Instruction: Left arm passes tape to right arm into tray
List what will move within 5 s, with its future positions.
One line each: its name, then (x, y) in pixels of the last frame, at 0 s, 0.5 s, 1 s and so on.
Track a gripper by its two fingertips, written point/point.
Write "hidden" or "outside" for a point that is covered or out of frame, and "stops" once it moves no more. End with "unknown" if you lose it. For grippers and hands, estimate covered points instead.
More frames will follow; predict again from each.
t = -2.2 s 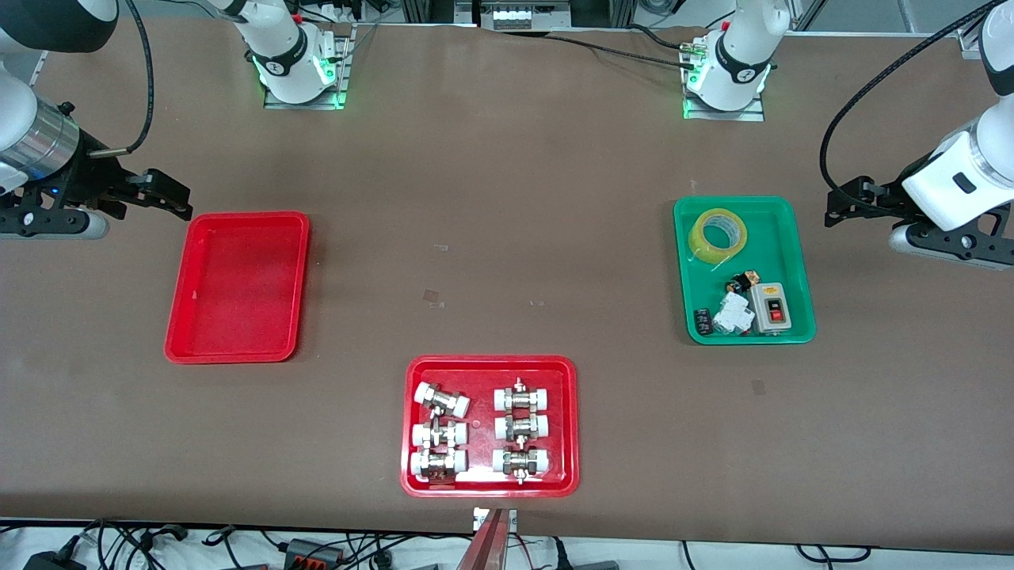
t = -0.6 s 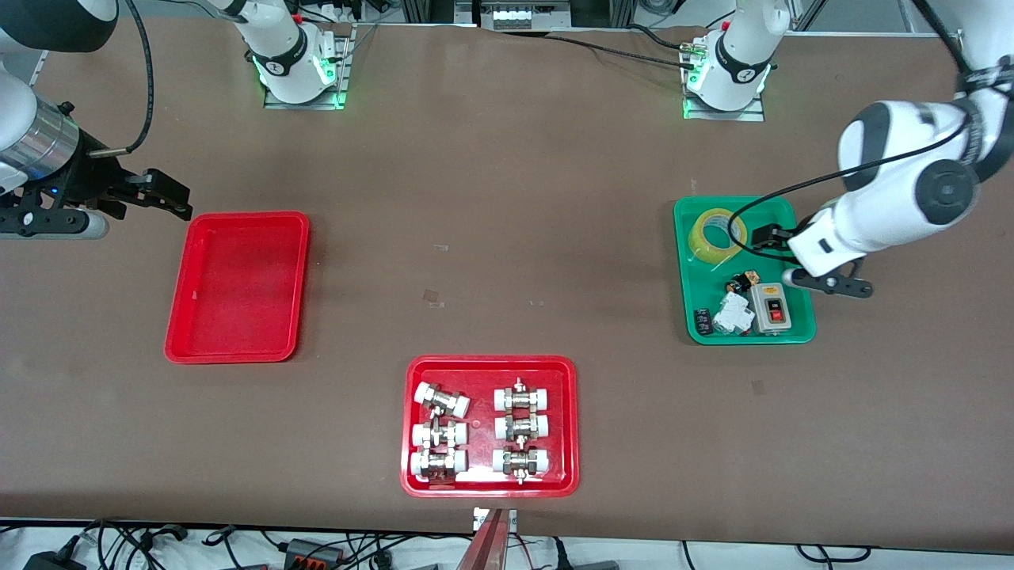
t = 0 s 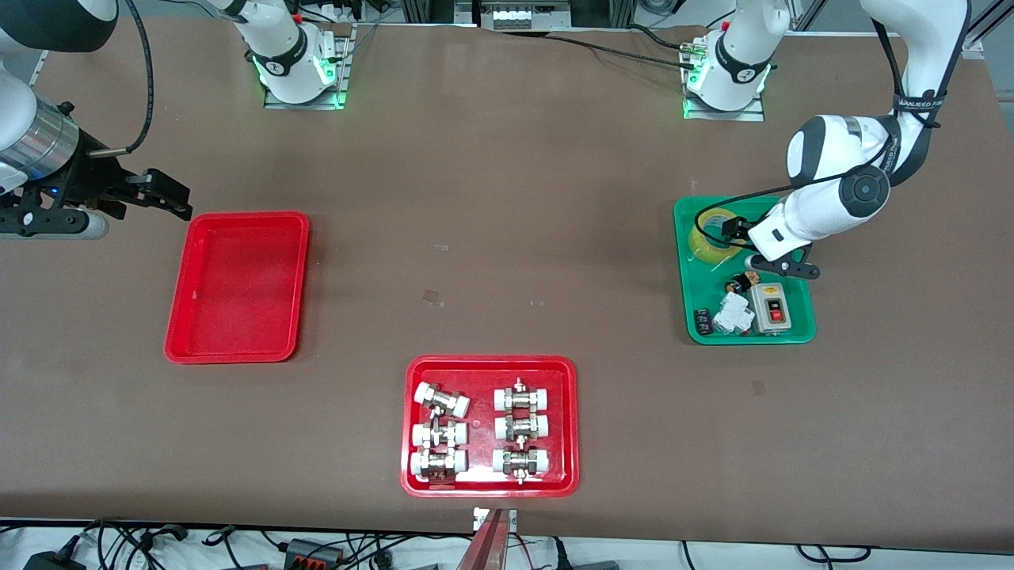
yellow tape roll: (718, 236) (717, 237) (716, 238) (713, 240) (708, 243) (655, 239) (580, 231) (511, 237) (456, 255) (433, 271) (426, 271)
robot's left gripper: (727, 239)/(768, 246) (724, 243)/(762, 250) (728, 245)/(749, 249) (735, 242)/(745, 244) (746, 242)/(757, 244) (674, 244)/(685, 246) (594, 221)/(604, 223) (532, 234)/(543, 234) (472, 250)/(482, 249) (451, 267)/(461, 266) (448, 266)/(457, 265)
robot's right gripper: (125, 214)/(186, 215) (125, 214)/(186, 215) (125, 214)/(186, 215) (125, 214)/(186, 215) (125, 214)/(186, 215) (110, 212)/(172, 214) (132, 206)/(192, 207) (176, 219)/(228, 209) (268, 242)/(299, 228) (351, 274)/(379, 263) (382, 285)/(410, 275)

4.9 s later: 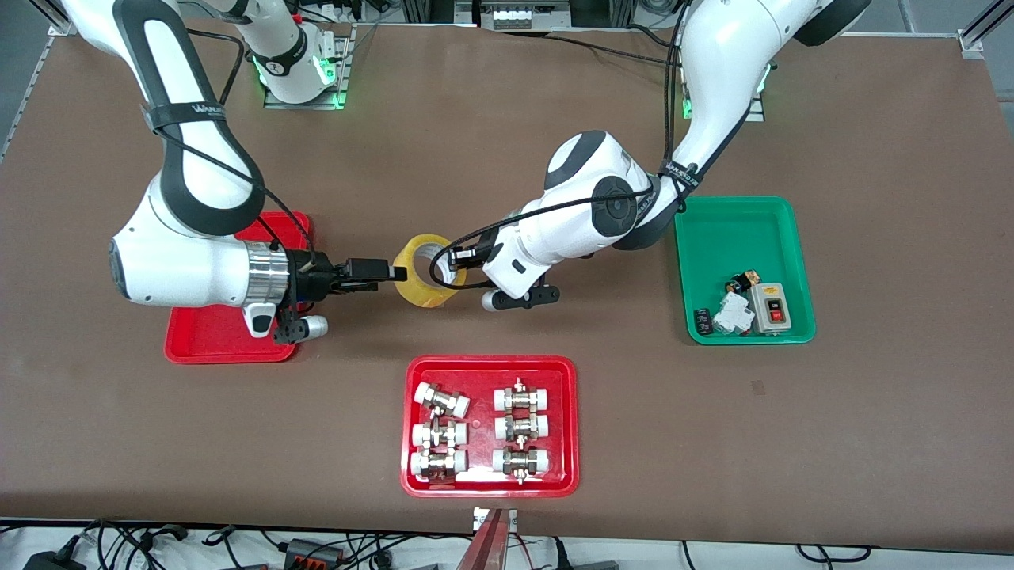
yellow tape roll: (426, 271) (426, 271) (425, 272) (421, 275) (384, 277) (295, 269) (260, 265) (253, 268) (244, 276) (238, 282) (238, 282)
robot's left gripper: (448, 266)/(458, 265) (445, 266)/(455, 265) (445, 268)/(455, 267) (441, 271)/(458, 270) (474, 301)/(517, 300) (597, 273)/(639, 292) (707, 248)/(743, 281) (759, 226)/(802, 262) (796, 236)/(848, 269) (837, 253)/(906, 269) (836, 227)/(904, 232)
robot's right gripper: (378, 284)/(405, 274) (396, 284)/(425, 272) (402, 288)/(419, 276) (402, 289)/(418, 278) (367, 296)/(382, 286) (265, 284)/(275, 273) (240, 281)/(247, 270) (239, 281)/(247, 268) (219, 302)/(236, 273) (177, 320)/(208, 284) (125, 271)/(175, 243)

